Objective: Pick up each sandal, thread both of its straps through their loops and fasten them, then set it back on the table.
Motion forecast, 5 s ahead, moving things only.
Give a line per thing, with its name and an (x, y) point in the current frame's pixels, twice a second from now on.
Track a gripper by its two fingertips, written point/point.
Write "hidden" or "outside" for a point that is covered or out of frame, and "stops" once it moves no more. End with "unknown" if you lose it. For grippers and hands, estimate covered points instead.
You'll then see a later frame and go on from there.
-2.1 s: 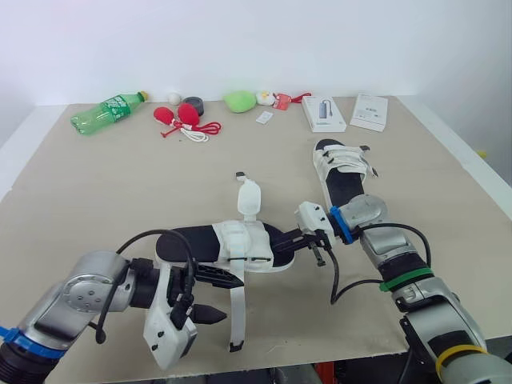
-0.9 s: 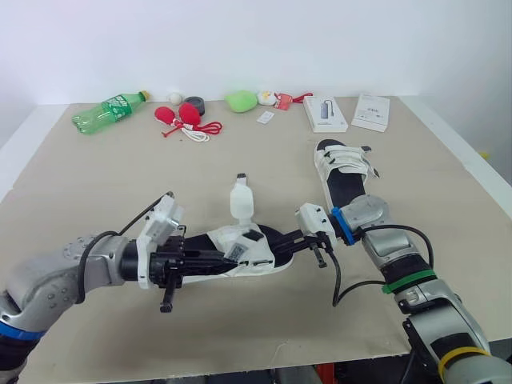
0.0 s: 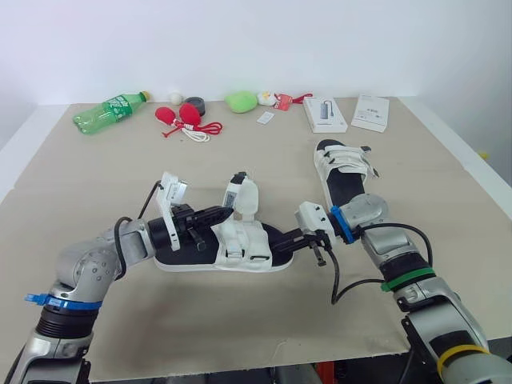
left gripper: (233, 209)/(234, 211) (234, 210)/(234, 213) (220, 209)/(235, 218) (223, 191)/(234, 201) (238, 213)/(240, 216) (235, 215)/(236, 217) (241, 213)/(242, 215) (248, 192)/(248, 194) (255, 172)/(255, 174) (259, 171)/(258, 174) (259, 202)/(257, 205)

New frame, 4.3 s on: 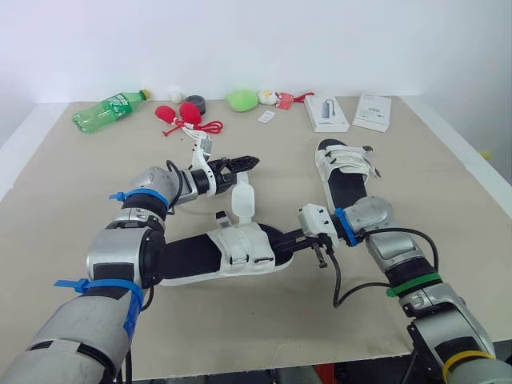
left gripper: (259, 159)/(258, 162) (259, 190)/(257, 193) (259, 220)/(256, 224) (264, 222)/(252, 236) (262, 224)/(248, 250) (246, 255)/(247, 284) (235, 273)/(244, 304) (232, 270)/(240, 301) (241, 269)/(250, 300) stops

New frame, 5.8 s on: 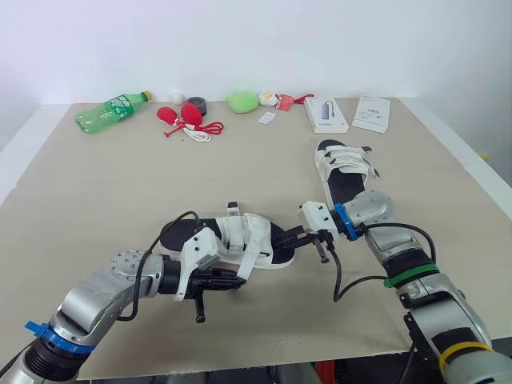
left gripper: (246, 279)/(246, 282) (243, 249)/(243, 251) (266, 229)/(267, 232) (272, 238)/(272, 240) (270, 241)/(270, 243) (269, 245)/(269, 247) (267, 251)/(267, 253) (266, 254)/(266, 256) (266, 242)/(268, 246) (265, 230)/(269, 235) (263, 228)/(266, 234)

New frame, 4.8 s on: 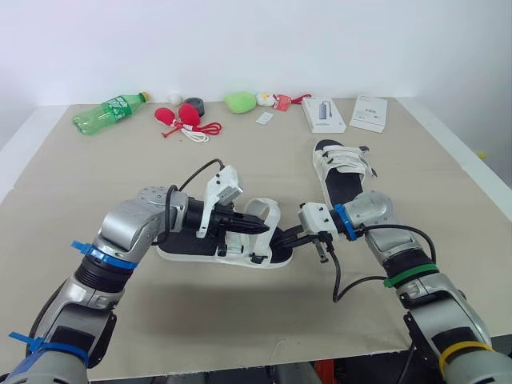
left gripper: (265, 222)/(270, 229) (260, 234)/(264, 241) (247, 242)/(251, 259) (234, 254)/(241, 280) (244, 260)/(255, 284) (254, 261)/(261, 276) (257, 283)/(258, 286) (252, 308)/(252, 311) (249, 304)/(245, 312) (240, 285)/(228, 305) (234, 271)/(217, 297)

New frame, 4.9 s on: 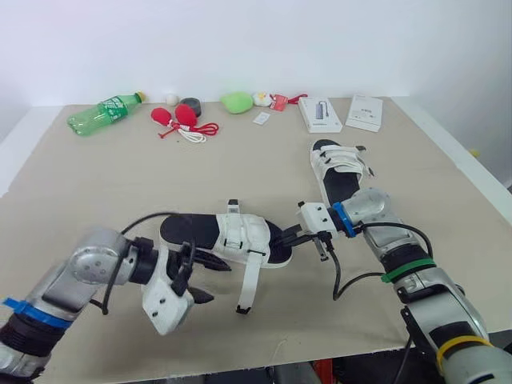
left gripper: (232, 270)/(214, 298) (241, 274)/(229, 294) (251, 279)/(244, 289) (259, 278)/(257, 281) (262, 255)/(261, 258) (265, 233)/(266, 235) (269, 213)/(271, 216) (265, 210)/(266, 212) (247, 197)/(258, 218) (262, 180)/(270, 201) (262, 198)/(265, 208)

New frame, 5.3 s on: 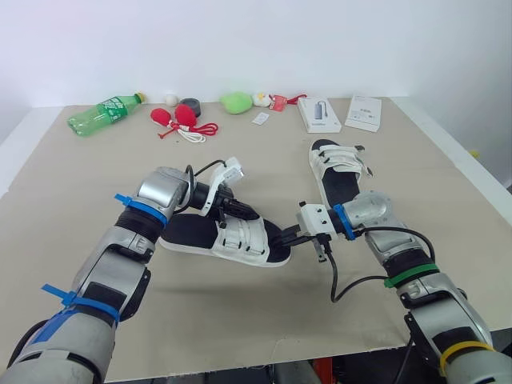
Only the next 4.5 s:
white and black strap sandal: (225, 238) (226, 234) (231, 236) (236, 238) (234, 236) (236, 235) (189, 212) (153, 192) (159, 189) (164, 187)
left gripper: (258, 214)/(259, 218) (250, 203)/(251, 206) (227, 196)/(228, 215) (204, 188)/(206, 225) (230, 197)/(228, 227) (242, 206)/(238, 214) (184, 182)/(185, 187) (138, 164)/(145, 168) (142, 169)/(158, 185) (145, 175)/(171, 202)
right gripper: (270, 239)/(272, 246) (270, 237)/(273, 244) (290, 215)/(291, 232) (310, 193)/(310, 219) (313, 196)/(312, 226) (307, 197)/(307, 232) (298, 186)/(294, 220) (291, 178)/(285, 211) (293, 183)/(288, 215) (295, 188)/(291, 220)

